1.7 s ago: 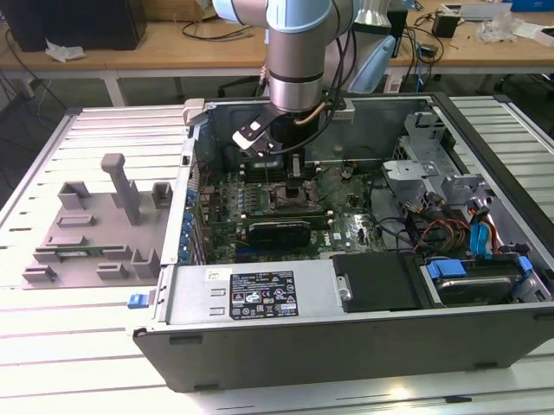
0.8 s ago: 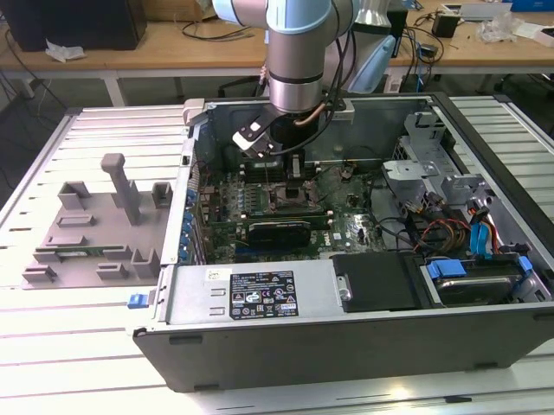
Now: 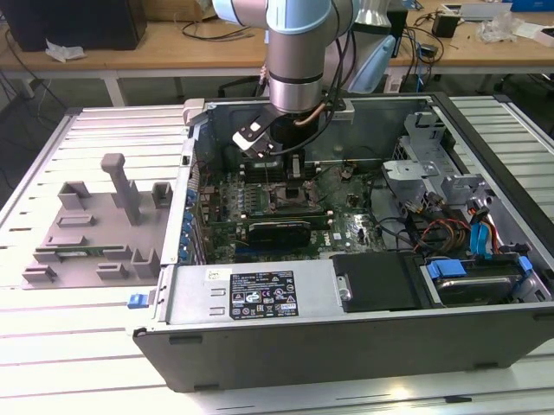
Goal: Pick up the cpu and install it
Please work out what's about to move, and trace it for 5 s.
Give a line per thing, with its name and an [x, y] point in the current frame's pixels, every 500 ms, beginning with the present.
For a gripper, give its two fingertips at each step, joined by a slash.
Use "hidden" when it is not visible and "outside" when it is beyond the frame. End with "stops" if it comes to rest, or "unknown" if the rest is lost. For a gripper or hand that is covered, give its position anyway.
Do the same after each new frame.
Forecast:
gripper: [292, 197]/[292, 197] [292, 196]/[292, 196] [292, 193]/[292, 193] [292, 187]/[292, 187] [293, 181]/[292, 181] stops

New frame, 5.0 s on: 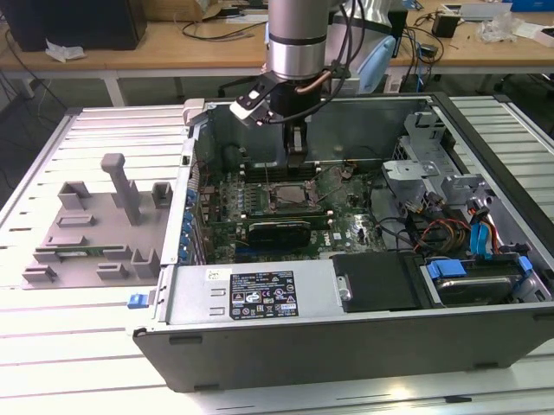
gripper: [293, 177]/[293, 177] [293, 176]/[293, 176] [294, 176]/[294, 176] [294, 172]/[294, 172] [295, 167]/[295, 167] [295, 167]/[295, 166] [298, 166]/[298, 166] [305, 166]/[305, 166] [315, 166]/[315, 165] [324, 165]/[324, 165] [332, 165]/[332, 165]

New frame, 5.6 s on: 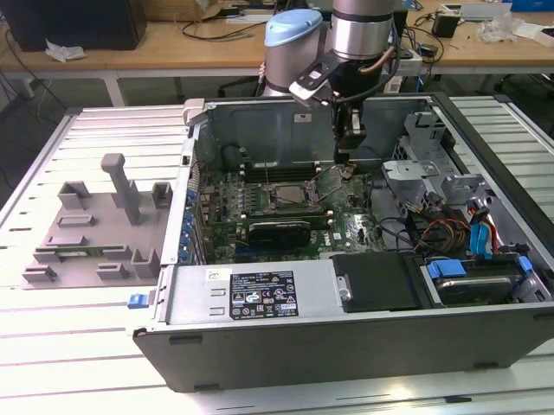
gripper: [340, 164]/[340, 164] [345, 164]/[345, 164] [346, 164]/[345, 164] [346, 166]/[346, 166] [347, 168]/[347, 168] [349, 170]/[349, 170] [349, 175]/[349, 175] [348, 180]/[348, 180] [348, 180]/[348, 180] [344, 180]/[344, 180] [338, 180]/[338, 180]

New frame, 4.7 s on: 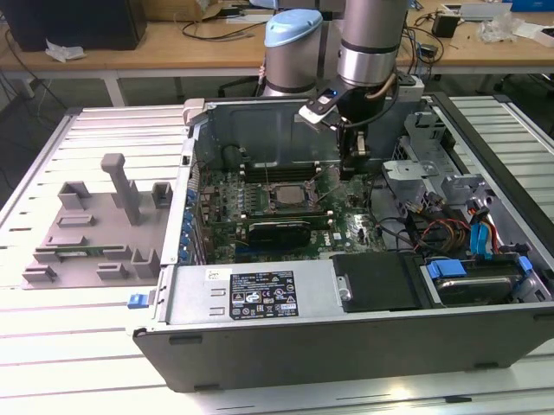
metal CPU socket retention plate: [326, 183] [321, 181] [315, 181] [309, 185] [302, 189] [296, 192] [291, 195] stops
gripper: [342, 180]/[342, 180] [335, 181]/[335, 180] [326, 181]/[326, 181] [317, 181]/[317, 181] [310, 182]/[310, 181] [308, 182]/[308, 181] [307, 182]/[307, 182] [305, 182]/[305, 182] [299, 183]/[298, 182] stops

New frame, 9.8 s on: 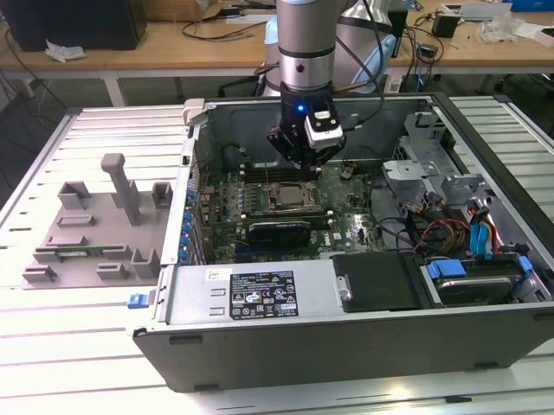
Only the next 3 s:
gripper: [306, 181]/[306, 181] [307, 181]/[306, 181] [307, 181]/[307, 181] [305, 183]/[305, 183] [300, 185]/[299, 185] [296, 187]/[296, 187] [295, 188]/[294, 188]

